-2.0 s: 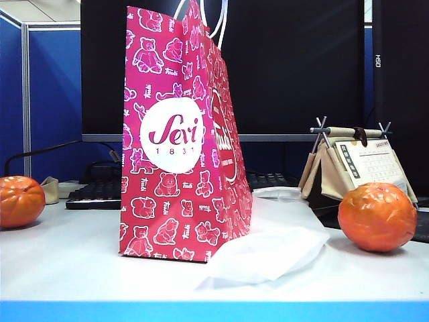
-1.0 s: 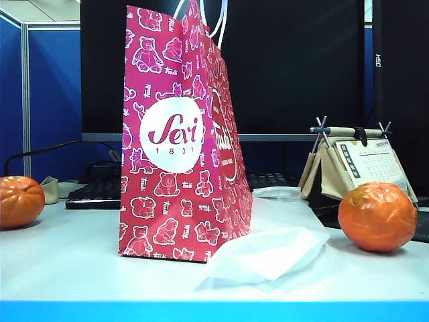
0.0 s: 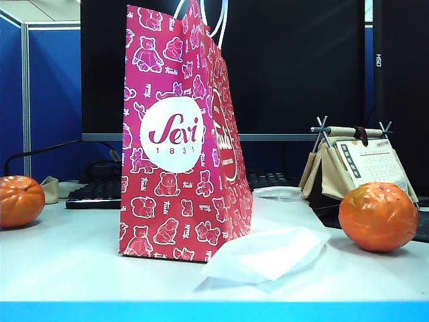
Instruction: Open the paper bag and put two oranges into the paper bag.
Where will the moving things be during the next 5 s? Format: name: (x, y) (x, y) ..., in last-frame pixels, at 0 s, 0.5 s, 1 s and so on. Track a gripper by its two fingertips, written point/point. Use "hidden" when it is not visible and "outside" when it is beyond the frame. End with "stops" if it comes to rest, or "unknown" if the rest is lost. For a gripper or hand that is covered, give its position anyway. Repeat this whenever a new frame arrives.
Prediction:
pink patterned paper bag: (181, 142) (181, 142) (180, 143) (174, 143) (145, 138) (132, 129) (115, 134) stops
left gripper: outside (124, 11)/(158, 1) (132, 45)/(162, 15) (136, 48)/(153, 22) (115, 26)/(120, 21) (84, 19)/(88, 16) (90, 40)/(95, 36) (90, 38)/(95, 34) (90, 38)/(94, 34) (88, 38)/(92, 34) (86, 36)/(90, 32)
right gripper: outside outside outside outside outside outside outside outside outside (355, 178)/(412, 203) (357, 192)/(408, 215)

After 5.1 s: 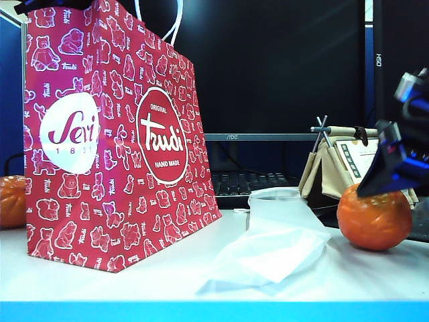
pink patterned paper bag: (115, 135) (114, 135) (109, 134) (109, 134) (109, 134) (109, 134) (119, 137) (131, 118) (148, 100) (177, 94) (175, 92)
wrinkled orange: (375, 216) (379, 217) (383, 217) (385, 216) (383, 215) (374, 211) (338, 123) (311, 29) hidden hidden hidden
left gripper: (85, 36)/(89, 32) (85, 36)/(89, 32) (82, 34)/(86, 30) (82, 34)/(86, 30) (82, 34)/(86, 30) (82, 34)/(86, 30) (88, 37)/(92, 33) (97, 17)/(101, 13) outside outside outside
right gripper: (357, 195)/(408, 218) (345, 200)/(406, 218) (340, 218)/(405, 225) (338, 223)/(403, 227) (337, 218)/(399, 223) (330, 212)/(391, 219) (303, 128)/(362, 130) (279, 28)/(332, 39) outside outside outside

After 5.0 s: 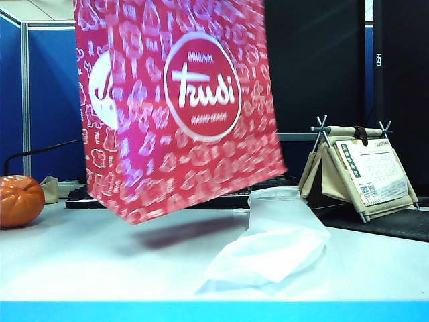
pink patterned paper bag: (176, 92) (156, 95) (162, 76) (166, 49) (163, 20) (142, 1) (157, 2) (177, 9) (190, 20) (194, 38) (179, 82)

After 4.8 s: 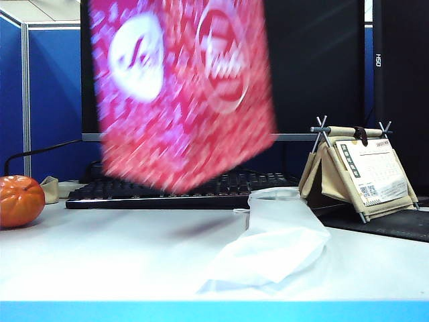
pink patterned paper bag: (182, 64) (173, 117) (170, 129) (168, 127) (165, 128) stops
glossy orange: (15, 202) (15, 202) (15, 202) (15, 202) (15, 202) (15, 202) (15, 202) (15, 202) (19, 201) (29, 200) (52, 197)
left gripper: outside (131, 35)/(135, 31) (129, 50)/(135, 45) (114, 55)/(139, 34) outside (12, 57)/(0, 54) (29, 100)/(0, 108) (33, 150)/(0, 159) (42, 181)/(0, 194) (44, 204)/(0, 208) (39, 201)/(0, 207)

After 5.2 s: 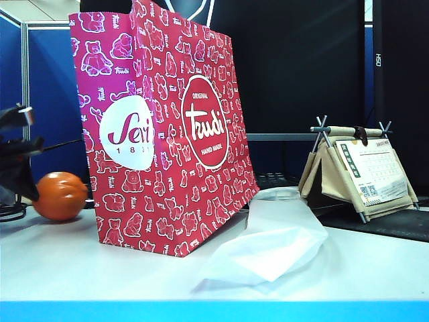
glossy orange: (60, 197) (59, 199) (56, 199) (54, 199) (53, 199) (53, 199) (53, 199) (57, 198) (59, 196) (63, 195) (67, 180)
left gripper: (38, 201)/(0, 207) (64, 190)/(20, 198) (76, 184)/(30, 186) (74, 174)/(27, 176) (70, 162)/(21, 166) (93, 158)/(38, 165) (94, 188)/(28, 192) (95, 199)/(28, 204) (93, 201)/(32, 206) (88, 198)/(38, 204) (89, 181)/(43, 186)

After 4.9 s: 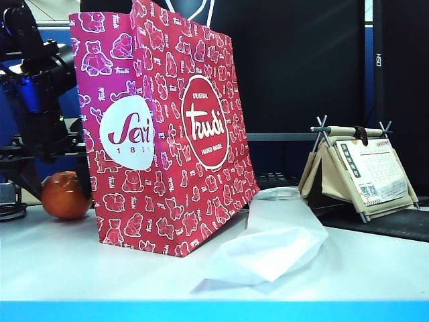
pink patterned paper bag: (162, 127) (162, 127) (162, 127) (162, 127) (162, 127) (162, 127) (162, 127) (162, 127) (164, 128) (163, 128) (181, 119)
glossy orange: (67, 195) (65, 119) (45, 59) (58, 31) (57, 8) (57, 0) (57, 0) (57, 0) hidden hidden hidden
left gripper: (89, 198)/(44, 203) (86, 115)/(41, 119) (67, 64)/(17, 61) (82, 28)/(31, 36) outside outside outside outside outside outside outside

